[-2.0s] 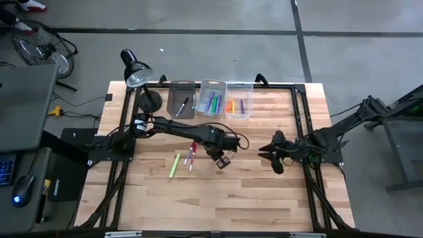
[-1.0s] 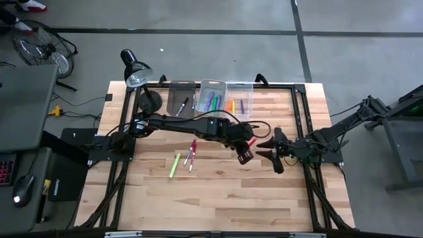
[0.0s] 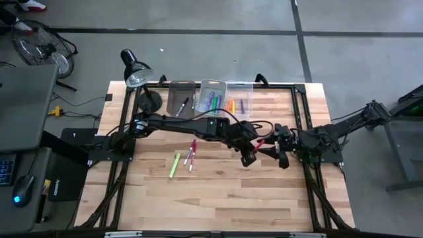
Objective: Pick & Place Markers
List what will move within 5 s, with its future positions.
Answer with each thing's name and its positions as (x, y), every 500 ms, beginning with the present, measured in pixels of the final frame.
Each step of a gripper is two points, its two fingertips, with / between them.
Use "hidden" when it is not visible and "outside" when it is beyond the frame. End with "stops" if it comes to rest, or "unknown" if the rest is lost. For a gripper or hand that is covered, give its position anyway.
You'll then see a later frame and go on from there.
pink marker: (258, 146) (258, 147) (258, 147) (258, 147) (259, 146) (258, 144) (253, 131) (244, 115) (237, 107) stops
robot's left gripper: (255, 149)/(256, 152) (256, 149)/(257, 152) (256, 149)/(257, 152) (253, 149)/(255, 155) (240, 142)/(243, 149) (236, 145)/(239, 152) (221, 138)/(224, 144) (206, 130)/(209, 136) (199, 123)/(201, 130) (194, 125)/(196, 132) (193, 129)/(194, 136)
robot's right gripper: (257, 150)/(257, 142) (257, 148)/(257, 144) (257, 147)/(257, 146) (257, 147)/(257, 146) (258, 148)/(258, 147) (257, 145)/(257, 143) (253, 133)/(254, 131) (242, 113)/(243, 112) (236, 97)/(238, 96) (234, 98)/(236, 98) (238, 101)/(239, 101)

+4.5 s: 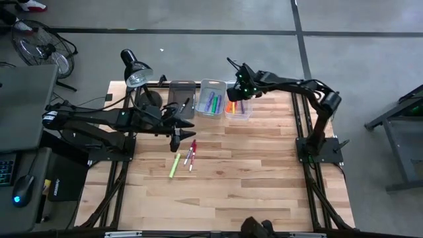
light green highlighter: (174, 165) (174, 165) (174, 165) (174, 165) (174, 165) (174, 165) (174, 165) (173, 165) (171, 165) (151, 162) (137, 160)
robot's left gripper: (194, 125)/(196, 132) (193, 129)/(194, 136) (193, 130)/(194, 137) (192, 131)/(193, 138) (193, 131)/(195, 138) (186, 137)/(190, 141) (174, 150)/(180, 153) (171, 164)/(177, 166) (173, 167)/(180, 170) (176, 167)/(182, 170) (160, 156)/(167, 159)
robot's right gripper: (234, 98)/(236, 98) (238, 101)/(239, 101) (236, 103)/(239, 103) (237, 95)/(241, 94) (247, 102)/(250, 100) (252, 120)/(254, 116) (257, 136)/(259, 132) (258, 144)/(259, 139) stops

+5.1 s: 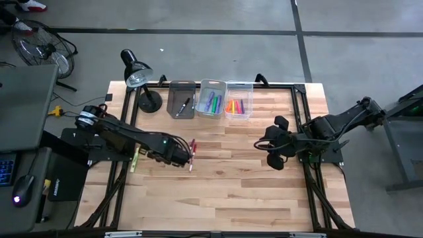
light green highlighter: (135, 159) hidden hidden hidden hidden hidden hidden hidden hidden (142, 160) (144, 160)
robot's left gripper: (158, 155)/(165, 157) (146, 160)/(154, 161) (135, 170)/(143, 170) (128, 168)/(136, 168) (128, 168)/(136, 168) (129, 168)/(137, 169) (132, 170)/(139, 170) (135, 172)/(142, 172) (136, 172)/(144, 172) (138, 167)/(145, 167) (139, 161)/(147, 162)

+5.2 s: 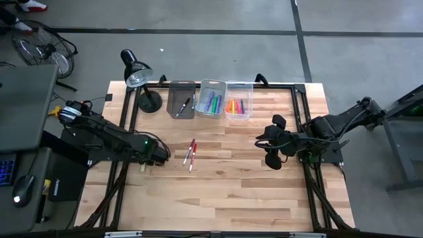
light green highlighter: (145, 159) (147, 159) (148, 159) (155, 157) hidden hidden (215, 108) (215, 101) stops
robot's left gripper: (141, 160)/(148, 161) (146, 161)/(149, 161) (147, 160)/(150, 161) (156, 157)/(159, 158) (183, 149)/(186, 150) (209, 136)/(212, 137) (214, 111)/(217, 111) (212, 98)/(215, 98) (209, 98)/(212, 99) stops
robot's right gripper: (256, 144)/(257, 139) (256, 144)/(257, 140) (258, 144)/(259, 139) (271, 135)/(272, 131) (273, 134)/(275, 130) (273, 135)/(274, 131) (275, 142)/(276, 138) (280, 137)/(282, 133) (279, 133)/(282, 129) stops

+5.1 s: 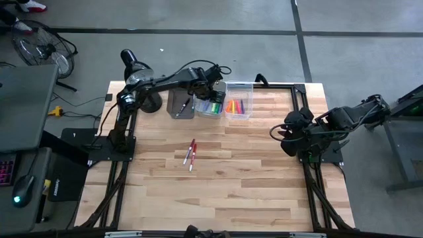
robot's left gripper: (209, 99)/(214, 101) (204, 108)/(209, 111) (203, 129)/(208, 133) (199, 145)/(204, 149) (196, 153)/(202, 155) (185, 154)/(190, 156) stops

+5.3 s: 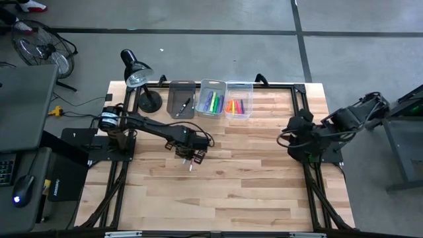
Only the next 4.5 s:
white pen with maroon cap: (188, 151) hidden hidden hidden hidden (182, 99) (176, 101) hidden (172, 102) (172, 102)
robot's left gripper: (186, 156)/(187, 157) (192, 144)/(194, 144) (193, 123)/(195, 124) (189, 104)/(190, 104) (181, 101)/(183, 102) (179, 104)/(181, 104) (179, 104)/(183, 104) (182, 107)/(186, 109) (187, 129)/(192, 131) (188, 148)/(194, 149)
robot's right gripper: (281, 137)/(282, 133) (279, 145)/(280, 141) (270, 155)/(271, 151) (269, 149)/(270, 146) (269, 148)/(270, 145) (269, 148)/(270, 145) (269, 152)/(271, 148) (270, 153)/(271, 150) (270, 157)/(271, 153) (270, 157)/(271, 153)

